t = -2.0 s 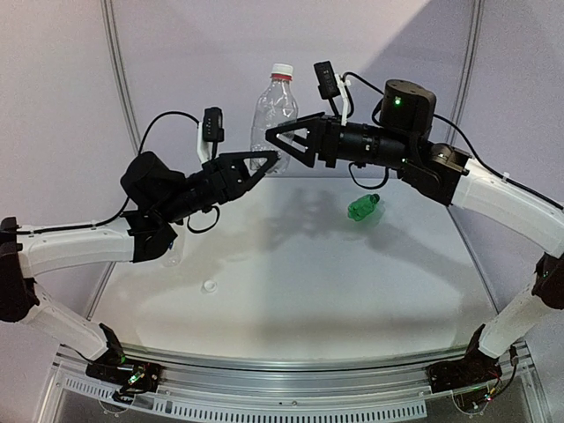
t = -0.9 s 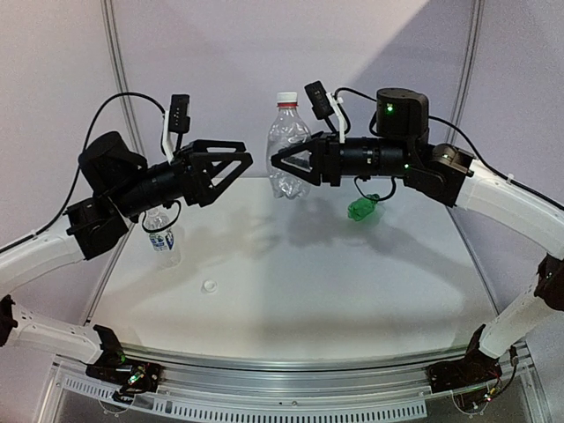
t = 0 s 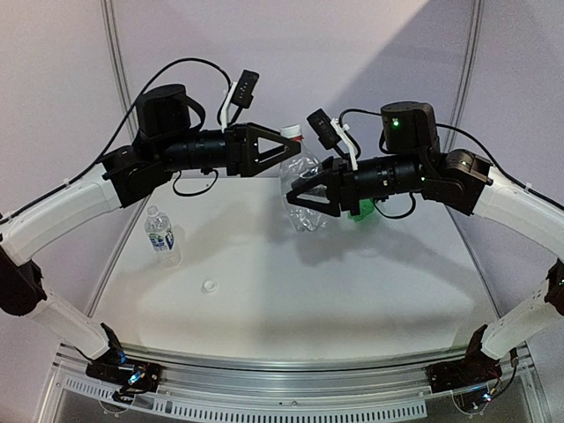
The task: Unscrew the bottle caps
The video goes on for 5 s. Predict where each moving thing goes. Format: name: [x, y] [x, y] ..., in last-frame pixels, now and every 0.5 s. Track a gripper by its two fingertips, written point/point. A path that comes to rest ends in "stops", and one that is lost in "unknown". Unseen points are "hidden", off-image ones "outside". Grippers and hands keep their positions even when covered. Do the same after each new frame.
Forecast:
clear plastic bottle with red neck ring: [302, 183] [302, 182] [299, 174] [297, 160] [294, 160] [293, 160] [293, 159] [301, 161] [312, 166] [318, 173] [307, 184]
white cap with blue logo: [291, 131] [289, 130] [282, 122] [273, 110] [269, 111] [267, 112] [267, 111] [276, 113] [287, 118] [292, 123] [279, 135]
robot's left gripper: [293, 141]/[298, 147] [297, 137]/[298, 139] [285, 126]/[287, 127] [278, 115]/[280, 115] [273, 116]/[275, 115] [272, 117]/[273, 116] [266, 121]/[269, 117] [226, 120]/[236, 118] [215, 144]/[231, 147] [231, 144]/[235, 143] [255, 146]/[251, 143]
robot's right gripper: [289, 198]/[293, 188] [289, 198]/[294, 188] [291, 196]/[304, 179] [292, 183]/[304, 170] [289, 180]/[302, 167] [286, 182]/[297, 171] [286, 182]/[296, 171] [291, 187]/[302, 176] [304, 186]/[317, 177] [313, 197]/[321, 186] [304, 210]/[309, 198]

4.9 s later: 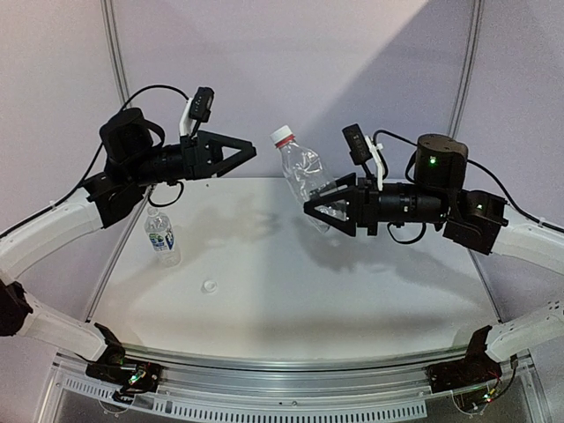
clear plastic bottle with red neck ring: [308, 183] [299, 188] [290, 193] [287, 190] [286, 179] [288, 193] [296, 191] [305, 188] [314, 187] [303, 197] [290, 208]
white cap with blue logo: [281, 134] [269, 142] [257, 150] [257, 146] [259, 137] [261, 157] [272, 156] [284, 149] [297, 140] [279, 147] [262, 161]
robot's left gripper: [253, 150]/[250, 146] [260, 140]/[254, 138] [263, 142]/[258, 141] [264, 145]/[262, 145] [264, 138]/[266, 134] [262, 159]/[268, 153] [242, 174]/[257, 149] [211, 162]/[225, 149] [213, 167]/[221, 159] [245, 154]/[239, 150] [262, 149]/[257, 146]
robot's right gripper: [306, 208]/[311, 196] [295, 214]/[299, 203] [289, 218]/[294, 207] [285, 214]/[291, 204] [280, 201]/[293, 189] [283, 215]/[300, 199] [292, 215]/[308, 200] [305, 209]/[324, 200] [303, 210]/[317, 201] [297, 225]/[302, 213] [287, 237]/[290, 224]

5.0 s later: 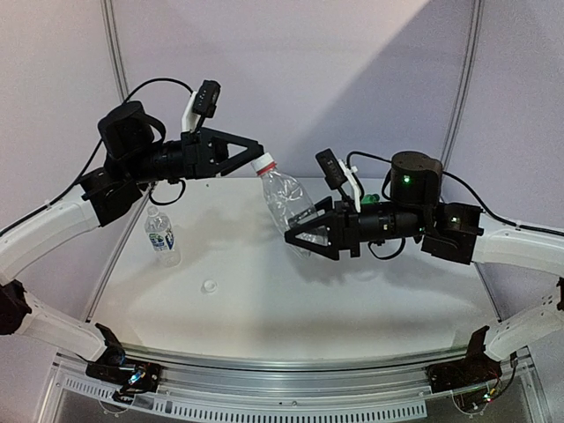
clear plastic bottle with red neck ring: [290, 208] [288, 208] [286, 206] [283, 197] [293, 211] [313, 211] [325, 218] [314, 227] [309, 229] [305, 223] [300, 199]
white cap with blue logo: [262, 161] [261, 161] [260, 161] [260, 160] [269, 176] [291, 174] [300, 170] [287, 180] [281, 183] [279, 177] [278, 156]
robot's left gripper: [262, 149]/[257, 146] [265, 156]/[262, 156] [267, 159]/[266, 158] [262, 165]/[268, 159] [258, 184]/[272, 172] [235, 171]/[252, 154] [243, 170]/[246, 167] [277, 165]/[275, 166] [285, 170]/[282, 174] [287, 176]/[286, 178] [283, 156]/[287, 153]
robot's right gripper: [287, 237]/[290, 224] [284, 237]/[287, 224] [284, 236]/[288, 223] [278, 224]/[296, 210] [288, 237]/[306, 222] [304, 237]/[322, 223] [316, 248]/[323, 230] [307, 265]/[310, 246] [304, 261]/[306, 244] [302, 260]/[304, 243] [292, 229]/[306, 213]

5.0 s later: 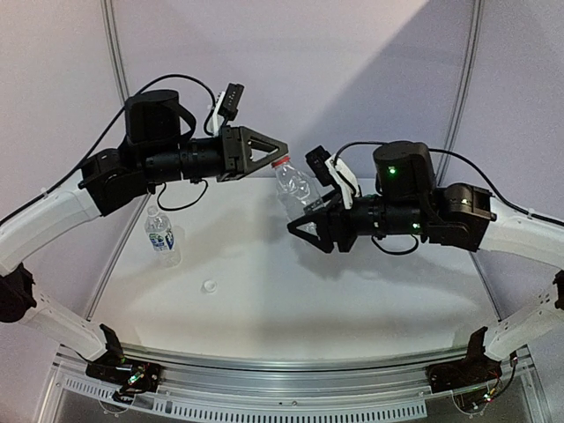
clear plastic bottle with red neck ring: [300, 197] [298, 206] [312, 205] [324, 212] [326, 219] [320, 223] [320, 224] [317, 212] [318, 201] [328, 201] [336, 210]
white cap with blue logo: [278, 154] [277, 170] [292, 168] [307, 170] [310, 170] [304, 168] [304, 168] [305, 160] [304, 162] [316, 160] [326, 162]
robot's left gripper: [282, 155]/[287, 152] [278, 173]/[287, 167] [263, 177]/[288, 162] [240, 169]/[256, 163] [261, 167]/[261, 178] [297, 165]/[297, 175] [306, 159]/[306, 164] [308, 154]/[310, 156] [296, 169]/[304, 167] [294, 179]/[315, 173] [269, 140]/[277, 144]
robot's right gripper: [291, 226]/[306, 211] [293, 234]/[311, 218] [303, 233]/[321, 219] [313, 235]/[331, 221] [308, 247]/[314, 230] [304, 257]/[306, 239] [305, 259]/[305, 240] [300, 241]/[309, 224] [303, 237]/[321, 222] [310, 223]/[329, 210] [321, 238]/[332, 220]

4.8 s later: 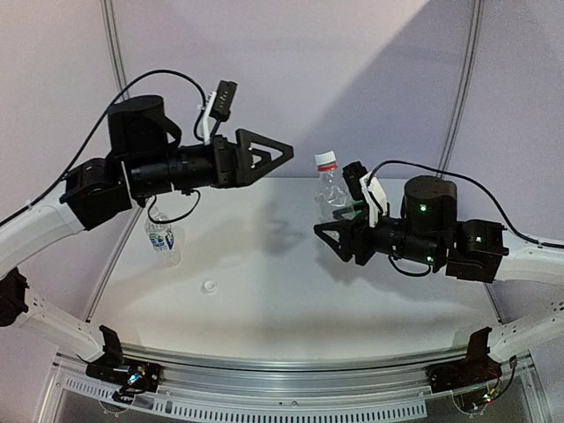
clear plastic bottle with red neck ring: [336, 204] [336, 218] [334, 224] [331, 224] [330, 222] [325, 198] [323, 192] [336, 201] [341, 213] [337, 231] [335, 227]
white cap with blue logo: [325, 159] [326, 166] [325, 169] [323, 168] [322, 167] [319, 151] [317, 149] [333, 152] [340, 161] [336, 175] [335, 170]
robot's left gripper: [272, 157]/[293, 153] [293, 145]/[296, 157] [317, 148]/[319, 159] [327, 156]/[327, 163] [327, 158]/[328, 161] [320, 145]/[329, 145] [318, 148]/[335, 150] [299, 143]/[334, 153] [290, 141]/[303, 167] [327, 159]/[330, 179] [336, 166]/[336, 174]
robot's right gripper: [316, 228]/[334, 214] [320, 247]/[325, 226] [315, 260]/[317, 239] [312, 259]/[314, 238] [311, 254]/[315, 234] [304, 226]/[319, 210] [303, 220]/[319, 205] [309, 224]/[324, 208] [320, 247]/[325, 224] [316, 267]/[315, 242] [314, 263]/[313, 239]

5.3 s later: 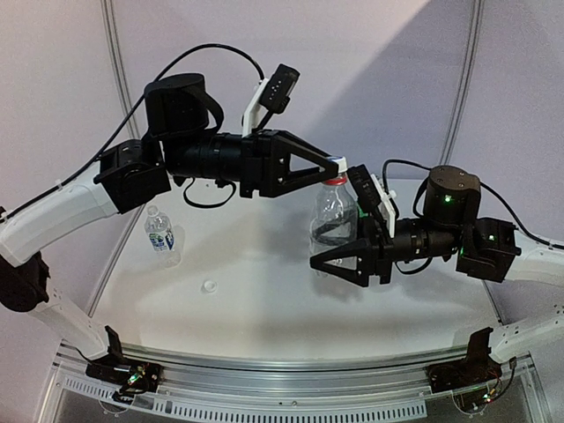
clear plastic bottle with red neck ring: [334, 225] [322, 207] [309, 198] [311, 197] [317, 199] [327, 211] [330, 223] [330, 222] [331, 221] [333, 217] [336, 202]
white cap with blue logo: [334, 166] [321, 152] [301, 149] [302, 151] [309, 153] [322, 158] [327, 162] [328, 162] [328, 161] [329, 158] [330, 150]
robot's left gripper: [336, 165]/[336, 170] [322, 147]/[328, 152] [300, 150]/[311, 154] [297, 145]/[318, 152] [277, 131]/[313, 144] [266, 135]/[276, 165] [308, 150]/[311, 180] [321, 149]/[324, 170] [333, 154]/[335, 164] [334, 152]/[336, 160] [330, 145]/[337, 148]
robot's right gripper: [312, 261]/[311, 237] [299, 237]/[306, 216] [289, 228]/[303, 211] [290, 229]/[304, 211] [293, 227]/[306, 208] [306, 247]/[308, 223] [310, 263]/[307, 237] [310, 264]/[307, 238] [311, 263]/[307, 238] [310, 255]/[311, 231] [311, 235]/[320, 214]

